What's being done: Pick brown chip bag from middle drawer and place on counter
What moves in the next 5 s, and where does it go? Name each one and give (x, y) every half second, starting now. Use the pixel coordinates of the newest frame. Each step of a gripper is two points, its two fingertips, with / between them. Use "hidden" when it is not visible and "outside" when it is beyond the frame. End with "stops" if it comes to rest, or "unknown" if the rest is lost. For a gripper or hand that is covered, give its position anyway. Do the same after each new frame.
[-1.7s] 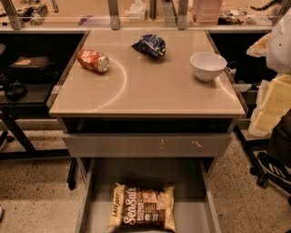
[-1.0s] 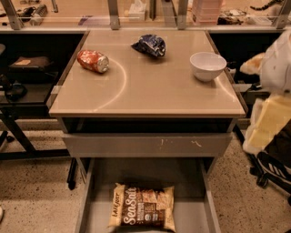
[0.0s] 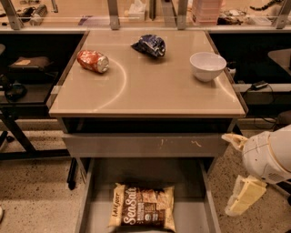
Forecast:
robot gripper with yellow fingers: (222, 136)/(229, 213) (209, 149)/(211, 216) (196, 162)/(194, 219) (194, 167)/(190, 221) (183, 175)/(179, 227) (169, 181)/(166, 231) (161, 184)/(157, 231) (157, 186)/(152, 231) (154, 192)/(149, 227) (152, 197)/(148, 221) (153, 199)/(151, 217)

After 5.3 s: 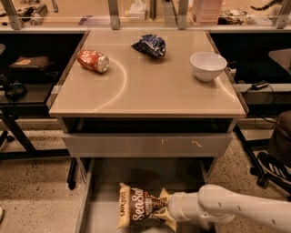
brown chip bag: (146, 207) (155, 198) (168, 183) (167, 186) (164, 184) (164, 172) (171, 141) (172, 134) (166, 114) (156, 89) (146, 64)
robot gripper with yellow fingers: (156, 199)/(153, 215) (166, 190)/(164, 206) (181, 174)/(181, 192) (180, 176)/(179, 194) (178, 172)/(177, 191) (179, 157)/(178, 178) (187, 125)/(187, 147) (188, 118)/(187, 139) (182, 98)/(181, 120) (173, 73)/(171, 95) (164, 48)/(162, 70)

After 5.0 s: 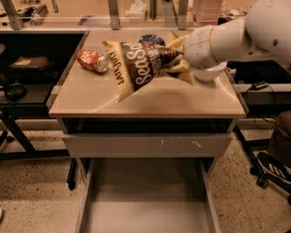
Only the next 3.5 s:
brown chip bag: (146, 64) (148, 60) (149, 57) (150, 56) (148, 61) (146, 64) (146, 64) (149, 65)
robot gripper with yellow fingers: (164, 48)/(162, 70) (164, 49)/(161, 67) (164, 49)/(159, 64) (163, 51)/(158, 64) (161, 55)/(156, 68) (160, 57)/(154, 71) (160, 57)/(154, 71) (167, 43)/(154, 86)

